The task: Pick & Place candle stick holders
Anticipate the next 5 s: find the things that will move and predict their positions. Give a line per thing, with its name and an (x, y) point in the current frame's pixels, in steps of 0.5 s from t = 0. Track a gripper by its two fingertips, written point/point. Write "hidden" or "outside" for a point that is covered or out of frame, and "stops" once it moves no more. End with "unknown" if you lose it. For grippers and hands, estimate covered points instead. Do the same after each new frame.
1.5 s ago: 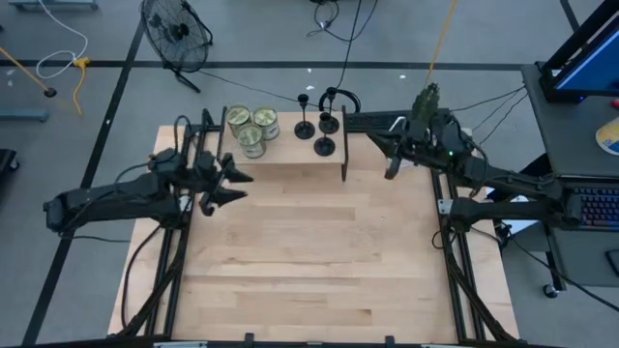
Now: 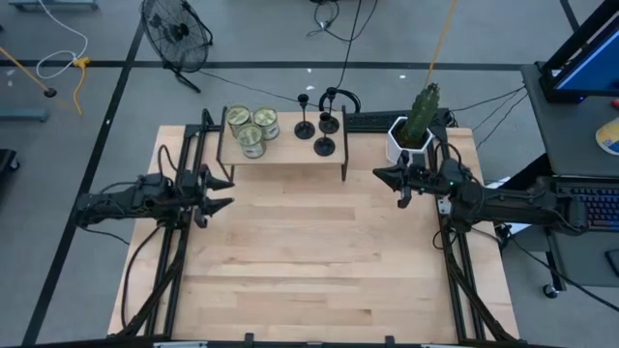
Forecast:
robot's right gripper: (374, 169)/(374, 169) (377, 171)/(377, 171) (384, 176)/(384, 176) (392, 177)/(392, 177) stops

